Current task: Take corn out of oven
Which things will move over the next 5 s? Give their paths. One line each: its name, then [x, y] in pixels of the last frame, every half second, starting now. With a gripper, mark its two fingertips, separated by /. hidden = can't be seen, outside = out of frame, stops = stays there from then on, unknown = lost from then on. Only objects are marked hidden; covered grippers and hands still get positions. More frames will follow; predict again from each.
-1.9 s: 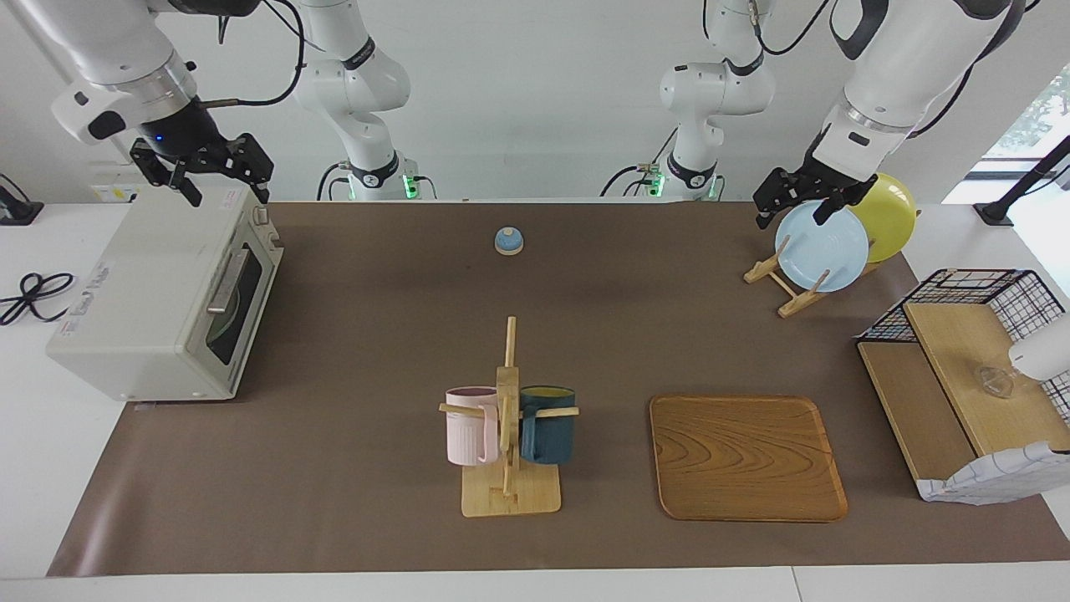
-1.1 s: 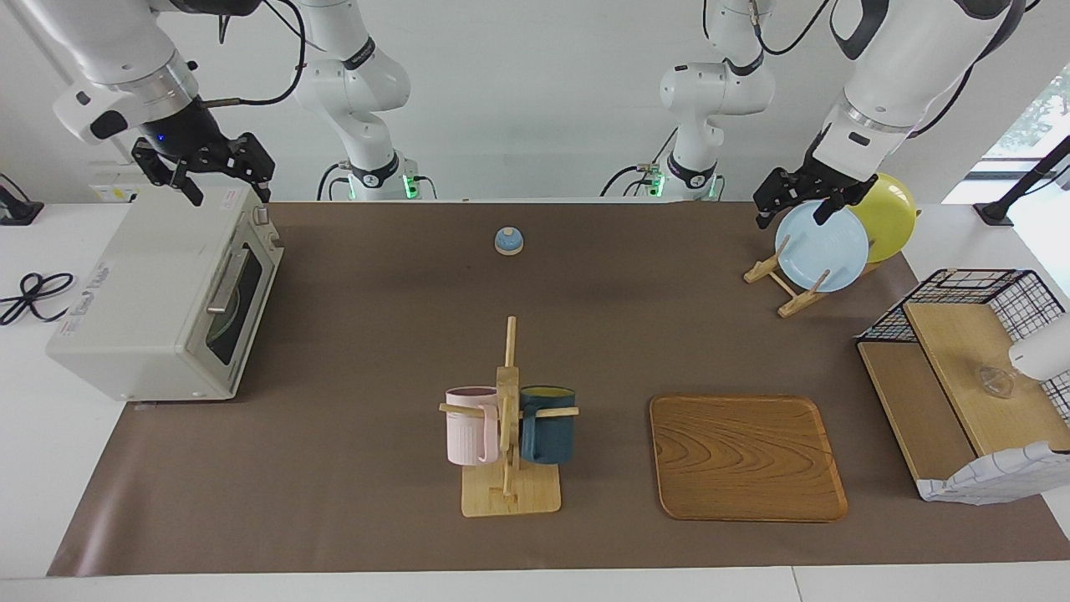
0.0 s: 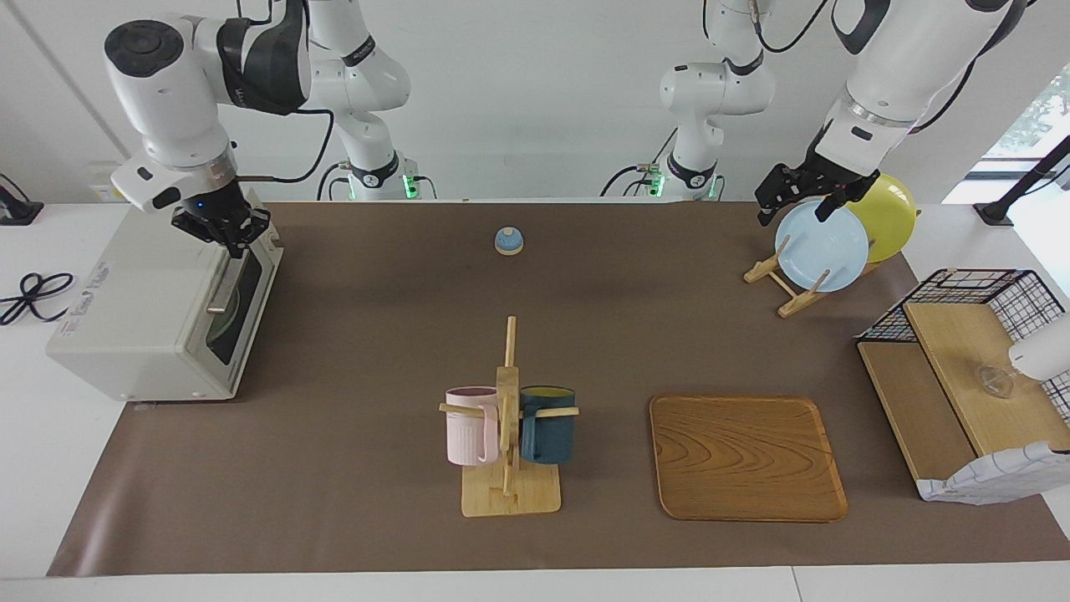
toaster oven door: [236, 311] [236, 311] [236, 311] [236, 311] [239, 311] [256, 313] [274, 318] [289, 327] stops
yellow corn cob: hidden hidden hidden hidden [212, 306] [212, 306] [222, 306] [236, 306] stops
robot's right gripper: [232, 253]/[233, 253] [228, 255]/[228, 255] [226, 266]/[226, 266] [226, 269]/[227, 269] [250, 278]/[251, 278] [299, 300]/[299, 300] [321, 317]/[321, 317] [337, 333]/[337, 333] [361, 334]/[362, 334] [334, 297]/[335, 297] [275, 251]/[297, 252]

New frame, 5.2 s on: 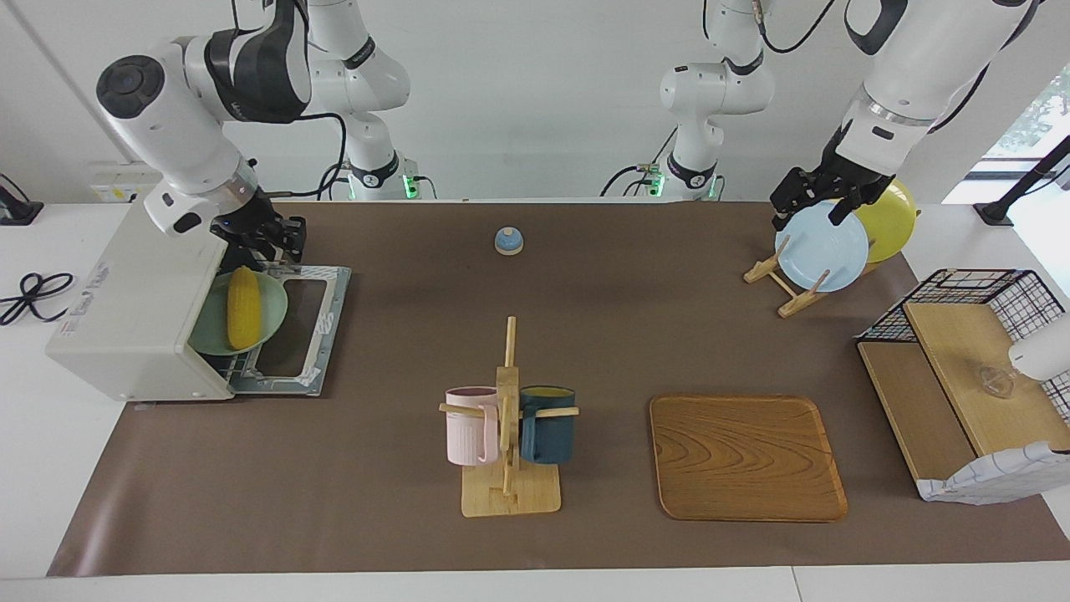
light green plate: [237, 313] [237, 313] [237, 313] [236, 314] [254, 318] [306, 318] [358, 308] [420, 308] [482, 309] [521, 309] [522, 309]
yellow corn cob: [244, 308] [244, 308] [244, 308] [246, 308] [261, 311] [296, 314] [348, 306] [415, 305] [482, 305] [521, 306] [519, 307]
robot's left gripper: [784, 224]/[836, 218] [783, 224]/[835, 218] [783, 224]/[835, 218] [783, 224]/[835, 218] [786, 224]/[838, 218] [783, 224]/[835, 218] [783, 224]/[835, 218] [781, 225]/[833, 219] [780, 225]/[832, 219] [777, 224]/[828, 218] [697, 237]/[748, 228]
robot's right gripper: [277, 264]/[299, 265] [281, 291]/[297, 290] [279, 303]/[294, 303] [282, 309]/[296, 308] [284, 305]/[287, 305] [368, 294]/[369, 294] [486, 293]/[487, 293] [549, 301]/[550, 301] [556, 301]/[568, 301] [491, 294]/[512, 294] [406, 317]/[407, 317]

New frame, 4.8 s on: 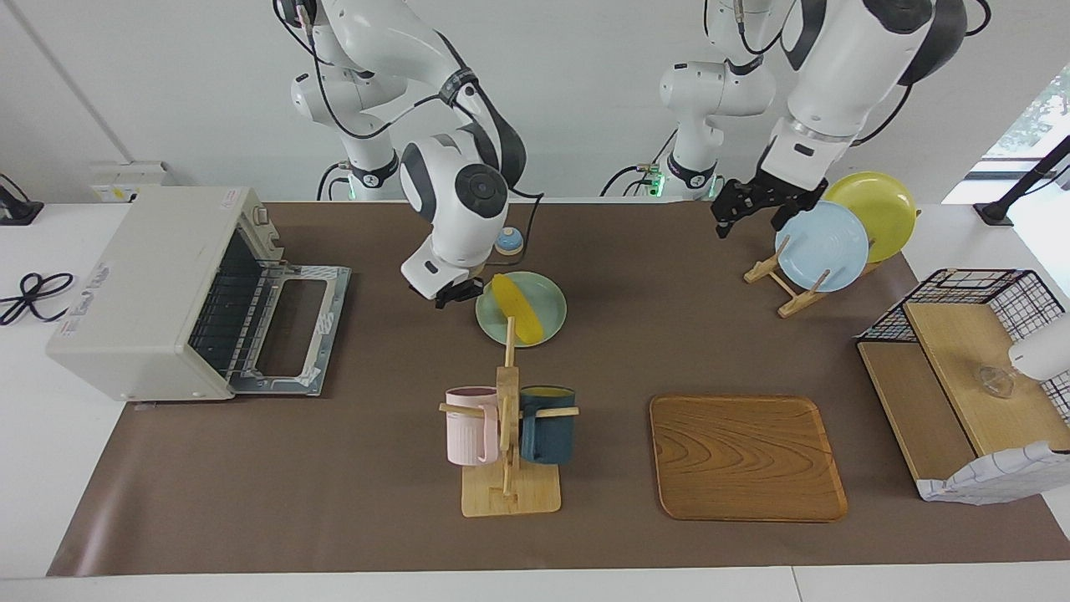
toaster oven door: [293, 329] [293, 329] [293, 329] [293, 329] [262, 316] [237, 311] stops
yellow corn cob: [517, 308] [523, 306] [522, 306] [520, 307] [520, 309] [520, 309] [518, 309] [517, 313] [583, 338] [649, 363] [712, 387]
robot's left gripper: [746, 229]/[797, 222] [641, 248]/[689, 238] [549, 287]/[589, 269] [519, 319]/[550, 294] [520, 338]/[545, 309] [508, 334]/[534, 307] [512, 332]/[536, 310] [516, 330]/[533, 316] [562, 327]/[581, 313] [659, 359]/[684, 351] [708, 412]/[734, 405]
robot's right gripper: [438, 304]/[442, 305] [377, 324]/[377, 324] [345, 329]/[346, 329] [338, 331]/[338, 331] [300, 297]/[300, 297] [231, 276]/[231, 276] [235, 258]/[236, 258] [247, 238]/[269, 236] [221, 212]/[284, 204] [231, 207]/[295, 201] [222, 214]/[287, 208]

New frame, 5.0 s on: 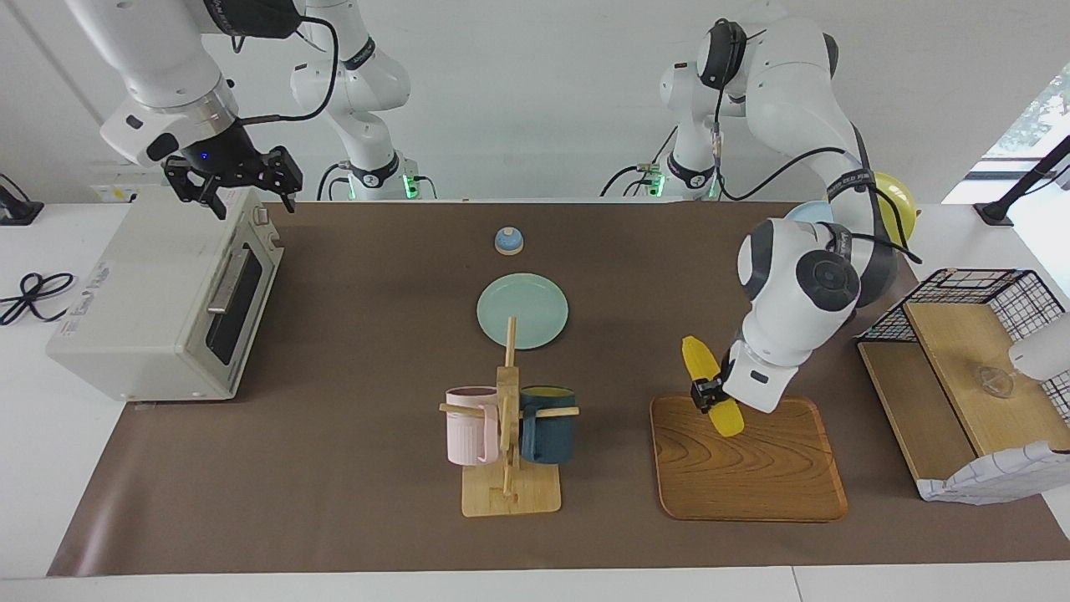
yellow corn cob: [712, 386] [711, 404] [710, 420] [711, 430] [718, 440] [719, 448] stops
robot's left gripper: [707, 409]/[733, 402] [716, 434]/[740, 427] [702, 442]/[726, 435] [707, 457]/[732, 451] [713, 460]/[738, 453] [712, 460]/[756, 449] [719, 446]/[765, 434] [777, 342]/[827, 331] [797, 250]/[849, 243] [778, 199]/[829, 193] [774, 210]/[825, 204]
robot's right gripper: [222, 214]/[287, 208] [219, 205]/[284, 202] [207, 204]/[271, 203] [210, 204]/[274, 203] [187, 206]/[251, 206] stops

